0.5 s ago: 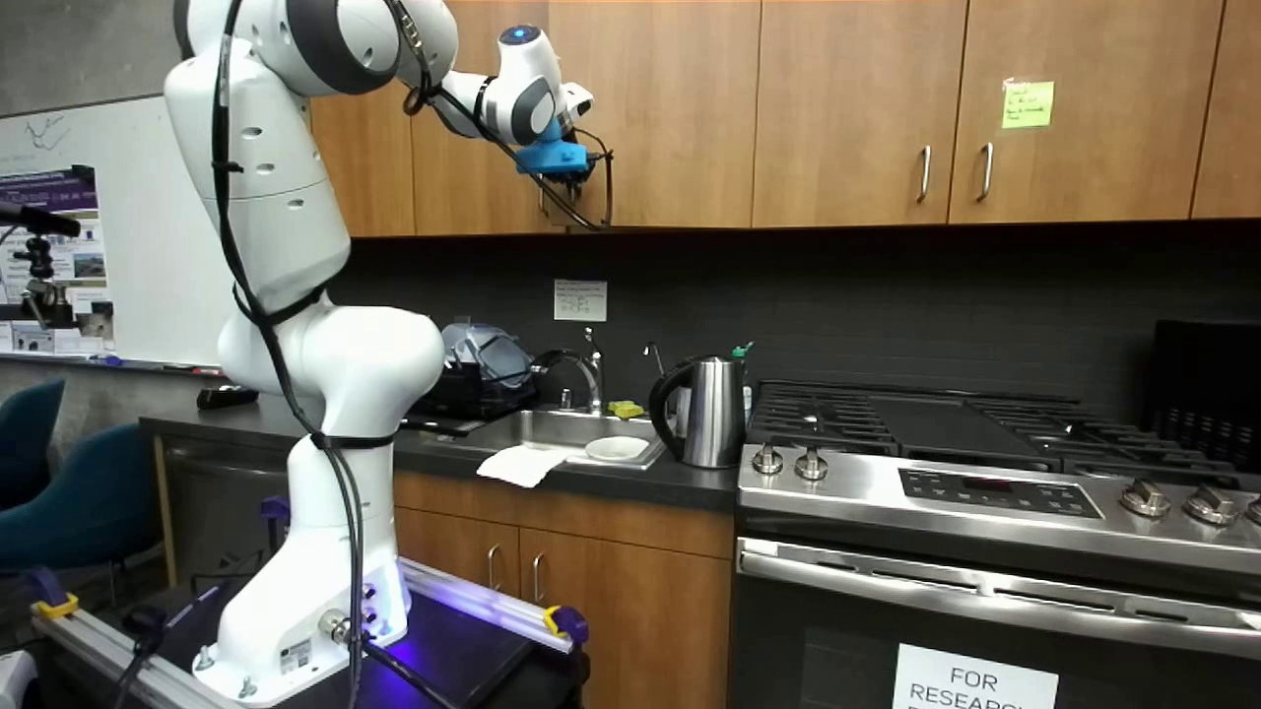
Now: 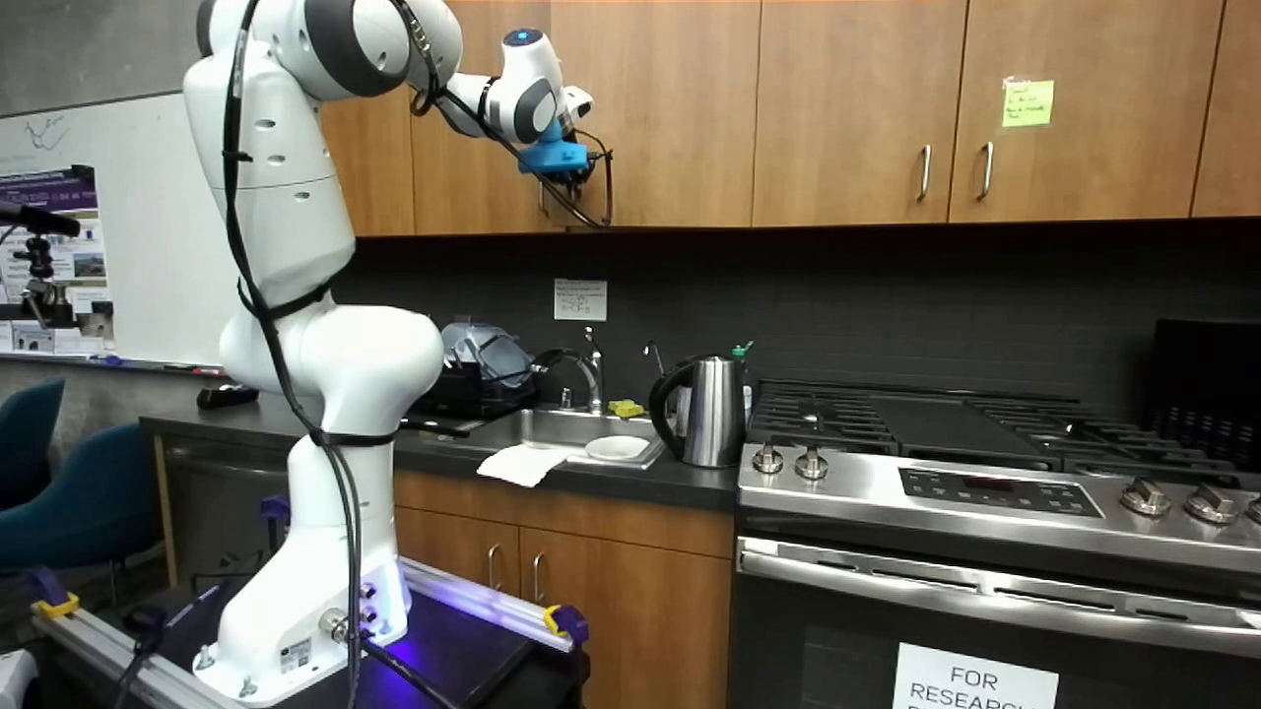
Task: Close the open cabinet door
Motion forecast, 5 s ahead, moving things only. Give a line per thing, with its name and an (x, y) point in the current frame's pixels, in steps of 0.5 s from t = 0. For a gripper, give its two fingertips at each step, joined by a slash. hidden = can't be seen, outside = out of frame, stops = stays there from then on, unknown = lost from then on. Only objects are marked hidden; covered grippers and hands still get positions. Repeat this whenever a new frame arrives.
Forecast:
gripper: (579, 194)/(575, 195) (580, 197)/(576, 197) (582, 199)/(578, 199) (584, 200)/(579, 201) (584, 201)/(580, 202) (585, 202)/(581, 202) (586, 202)/(582, 203) (589, 203)/(573, 205) (596, 203)/(563, 208) (575, 220)/(541, 228) (517, 240)/(482, 247)

